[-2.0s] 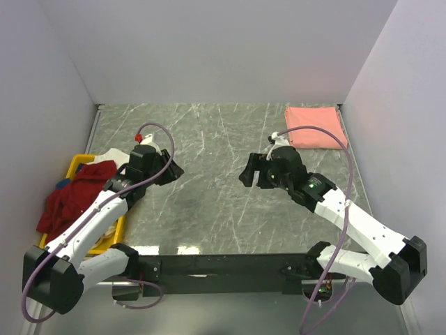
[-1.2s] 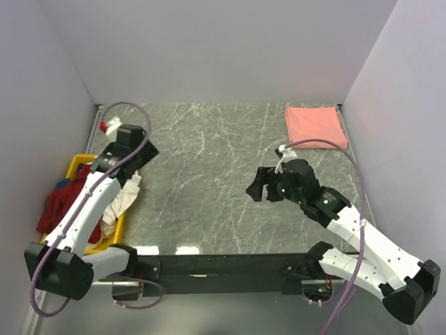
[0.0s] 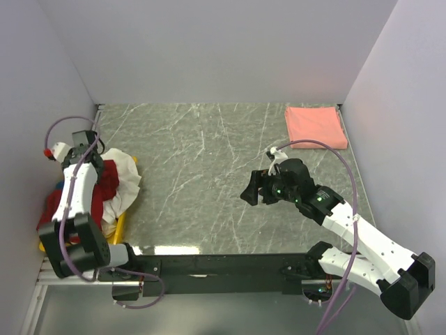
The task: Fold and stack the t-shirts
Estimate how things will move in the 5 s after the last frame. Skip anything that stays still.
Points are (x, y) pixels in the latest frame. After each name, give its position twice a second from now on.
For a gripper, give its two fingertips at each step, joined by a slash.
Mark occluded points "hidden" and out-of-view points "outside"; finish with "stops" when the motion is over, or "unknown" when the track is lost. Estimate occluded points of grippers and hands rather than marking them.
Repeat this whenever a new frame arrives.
dark red t-shirt: (79, 200) (92, 164) (138, 146) (177, 169) (199, 184) (209, 183) (213, 183) (214, 183) (215, 183) (215, 180) (213, 172)
robot's left gripper: (93, 177)/(93, 177) (87, 109)/(87, 109) (169, 61)/(169, 61) (246, 130)/(246, 130) (283, 146)/(283, 146) (251, 150)/(262, 148) (203, 162)/(210, 160) (200, 181)/(210, 179) (202, 187)/(208, 186) (207, 161)/(207, 161) (196, 124)/(196, 124)
robot's right gripper: (242, 195)/(258, 192) (241, 196)/(257, 193) (244, 187)/(261, 185) (255, 176)/(273, 176) (259, 183)/(278, 184) (273, 180)/(290, 185) (277, 180)/(291, 188) (277, 182)/(289, 190) (279, 184)/(281, 186) (282, 182)/(282, 182) (290, 171)/(290, 171)

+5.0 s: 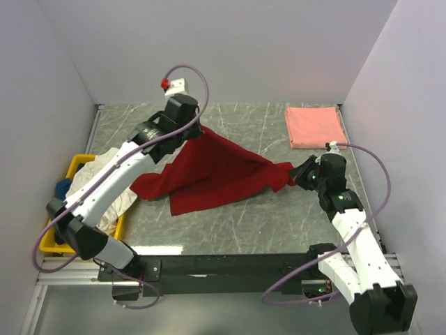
dark red t-shirt: (213, 173) (213, 161) (228, 163) (228, 163) (228, 163) (228, 163) (227, 163) (219, 164) stops
robot's left gripper: (197, 126)/(197, 126) (202, 85)/(202, 85) (208, 123)/(222, 119) (184, 189)/(193, 183) (179, 207)/(188, 199) (179, 214)/(187, 207) (174, 202)/(174, 202) (138, 180)/(138, 180) (135, 178)/(135, 178) (135, 174)/(135, 174) (135, 174)/(135, 174)
robot's right gripper: (290, 172)/(290, 172) (294, 175)/(294, 175) (294, 183)/(294, 183) (292, 182)/(292, 182) (290, 181)/(290, 181) (289, 181)/(289, 181) (289, 182)/(289, 182) (269, 198)/(276, 201) (275, 206)/(283, 211) (278, 213)/(284, 220) (282, 207)/(287, 213)

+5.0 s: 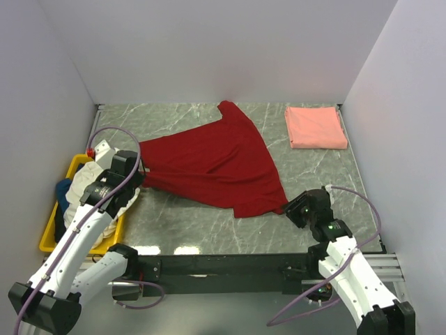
dark red t-shirt: (219, 165) (219, 165) (216, 157) (220, 142) (232, 152) (231, 101) (244, 89) (239, 138) (237, 155) stops
robot's left gripper: (136, 174)/(136, 174) (137, 174)/(137, 174) (134, 160)/(134, 160) (97, 102)/(97, 102) (114, 75)/(114, 75) (128, 23)/(128, 23) (124, 66)/(124, 66) (153, 185)/(153, 185) (153, 183)/(153, 182) (151, 186)/(152, 185) (152, 187)/(152, 187)
robot's right gripper: (282, 207)/(287, 213) (281, 211)/(285, 216) (289, 172)/(289, 172) (336, 113)/(336, 113) (339, 81)/(339, 81) (325, 16)/(325, 16) (332, 75)/(332, 75) (301, 185)/(306, 191) (303, 195)/(309, 204) (306, 213)/(312, 222) (303, 216)/(308, 225)

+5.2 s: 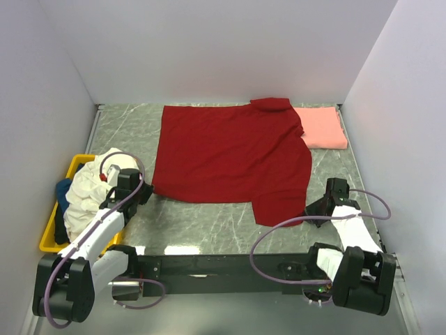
dark red t-shirt: (237, 156) (236, 156) (234, 158) (234, 159) (233, 155) (232, 149) (232, 146) stops
robot's left gripper: (152, 187)/(152, 187) (150, 189)/(150, 189) (144, 194)/(144, 194) (144, 196)/(144, 196) (153, 173)/(153, 173) (156, 163)/(156, 163) (151, 160)/(151, 160) (154, 157)/(154, 157) (154, 156)/(154, 156) (152, 157)/(157, 151) (154, 153)/(166, 141)
robot's right gripper: (303, 218)/(303, 218) (310, 205)/(310, 205) (313, 212)/(313, 212) (311, 211)/(311, 211) (304, 177)/(304, 177) (298, 147)/(298, 147) (299, 139)/(299, 139) (303, 140)/(303, 140) (306, 140)/(306, 140) (304, 141)/(304, 142) (278, 146)/(287, 153)

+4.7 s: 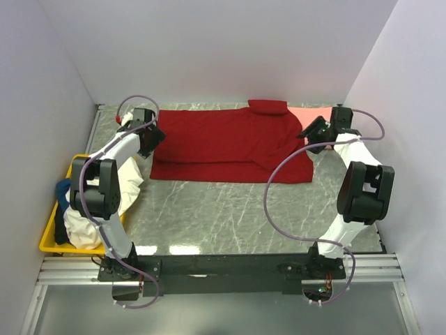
robot's left gripper: (150, 153)/(162, 140) (162, 156)/(175, 144) (167, 159)/(180, 148) (169, 152)/(181, 141) (166, 146)/(178, 134) (164, 144)/(176, 132) (172, 164)/(185, 153) (175, 169)/(189, 158) (167, 177)/(178, 166) (152, 184)/(161, 172) (151, 180)/(157, 171)
robot's right gripper: (296, 138)/(303, 146) (268, 160)/(278, 167) (269, 163)/(278, 169) (268, 164)/(277, 169) (269, 168)/(273, 171) (269, 156)/(269, 156) (260, 139)/(260, 139) (257, 138)/(266, 141) (283, 161)/(291, 167) (295, 177)/(300, 184) (301, 175)/(305, 183)

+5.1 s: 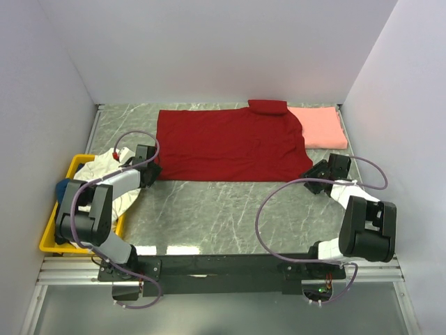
dark red t-shirt: (232, 144) (232, 145) (235, 149) (236, 167) (235, 175) stops
robot's left gripper: (152, 179)/(157, 172) (154, 176)/(154, 176) (151, 176)/(151, 176) (146, 196)/(146, 196) (141, 207)/(149, 194) (151, 144)/(159, 135) (160, 131)/(167, 125) (159, 136)/(165, 132) (161, 137)/(163, 135) stops
robot's right gripper: (300, 176)/(305, 183) (304, 179)/(304, 179) (315, 175)/(315, 175) (318, 200)/(318, 200) (312, 192)/(323, 210) (299, 144)/(310, 156) (283, 103)/(292, 109) (274, 113)/(284, 117) (275, 115)/(286, 119) (278, 123)/(288, 126) (280, 128)/(288, 130)

